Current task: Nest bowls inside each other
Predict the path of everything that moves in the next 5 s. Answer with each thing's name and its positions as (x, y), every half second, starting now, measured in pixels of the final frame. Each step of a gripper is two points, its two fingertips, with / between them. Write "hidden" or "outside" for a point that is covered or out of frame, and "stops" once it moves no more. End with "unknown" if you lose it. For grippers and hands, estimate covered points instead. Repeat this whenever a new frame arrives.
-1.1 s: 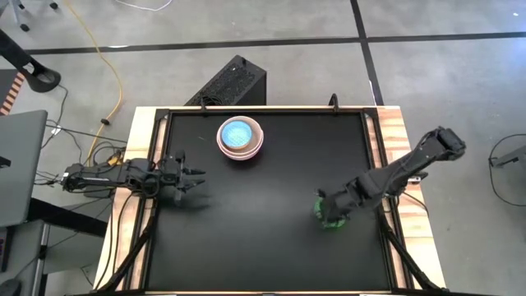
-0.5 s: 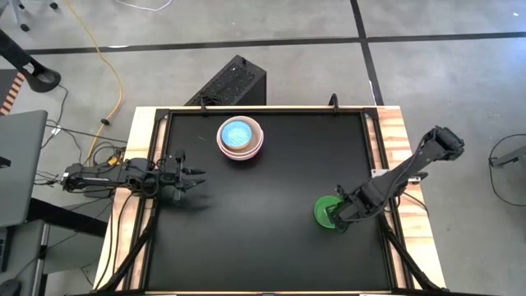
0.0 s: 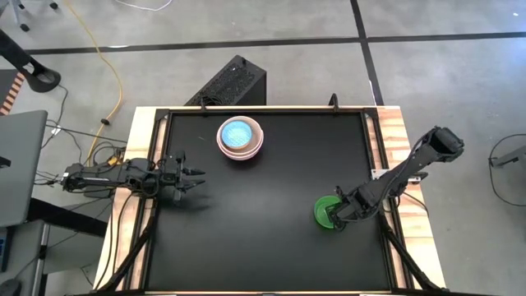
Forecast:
green bowl: (330, 211) (327, 215) (287, 179) (251, 146) (234, 130) (235, 133) stops
right gripper: (333, 218)/(337, 224) (330, 219)/(334, 223) (293, 182)/(297, 184) (260, 149)/(264, 149) (243, 133)/(247, 132) (244, 135)/(248, 134) (244, 135)/(249, 134) (245, 136)/(251, 134) (251, 141)/(259, 140) (264, 154)/(270, 157) (281, 179)/(282, 181)

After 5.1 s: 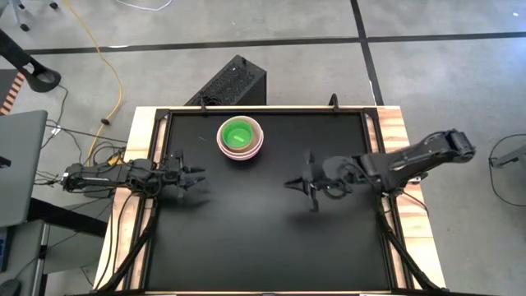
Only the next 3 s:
right gripper: (284, 183)/(284, 186) (300, 185)/(300, 187) (316, 182)/(316, 183) stops

